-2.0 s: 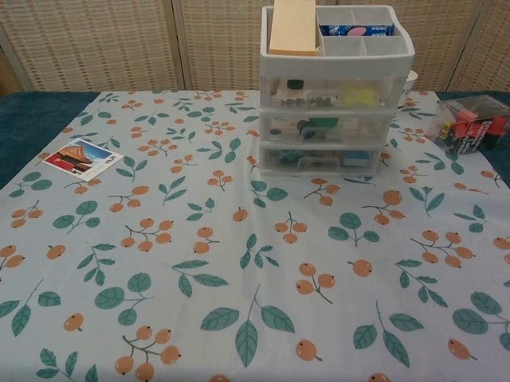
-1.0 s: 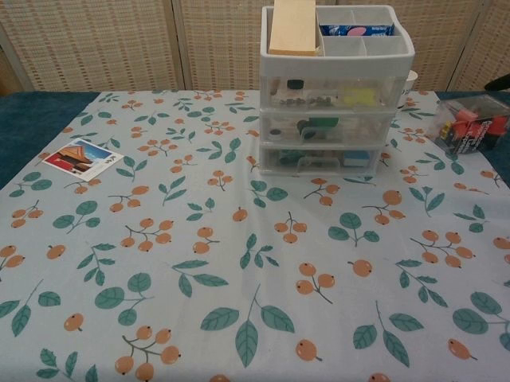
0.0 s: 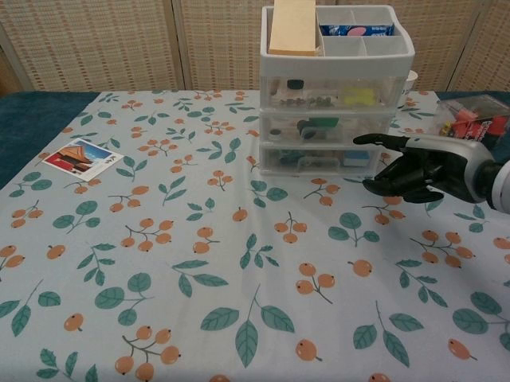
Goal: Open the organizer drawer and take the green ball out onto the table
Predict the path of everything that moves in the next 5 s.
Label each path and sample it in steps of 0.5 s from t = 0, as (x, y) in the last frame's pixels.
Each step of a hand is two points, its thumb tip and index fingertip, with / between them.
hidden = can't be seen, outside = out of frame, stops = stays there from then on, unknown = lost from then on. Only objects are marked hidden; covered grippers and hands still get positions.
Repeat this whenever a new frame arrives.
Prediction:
green ball: (324, 122) (324, 122) (324, 122) (324, 122) (324, 123) (326, 127) (327, 131) (326, 131) (326, 131) (329, 139) (331, 153)
clear plastic drawer: (325, 121) (325, 121) (325, 121) (325, 121) (325, 122) (325, 128) (327, 131) (327, 131) (327, 133) (328, 141) (330, 153)
black and silver robot hand: (363, 183)/(353, 142) (328, 171)/(322, 138) (312, 169)/(305, 141) (312, 164)/(301, 143) (313, 166)/(300, 147) (317, 179)/(301, 157) (332, 190)/(315, 154) (344, 173)/(317, 128) (341, 163)/(318, 126) (336, 170)/(314, 145) (341, 184)/(312, 154)

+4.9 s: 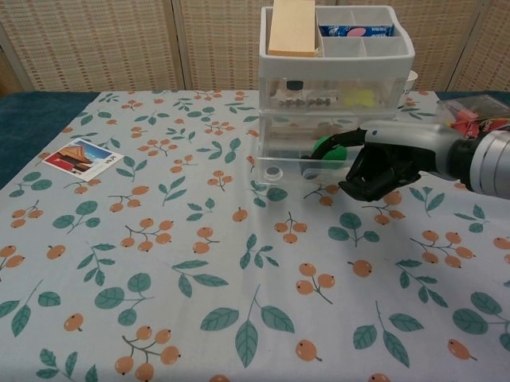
green ball: (330, 152) (333, 158) (333, 158) (333, 158) (332, 159) (331, 159) (330, 154) (357, 132) (441, 168) (423, 215) (413, 232)
black and silver robot hand: (339, 184)/(311, 159) (351, 185)/(315, 135) (349, 163)/(308, 117) (346, 155)/(302, 114) (344, 164)/(303, 131) (343, 166)/(310, 142) (344, 162)/(318, 141) (370, 147)/(344, 117) (455, 186)/(427, 151) (436, 232)/(411, 199) (441, 245)/(409, 205)

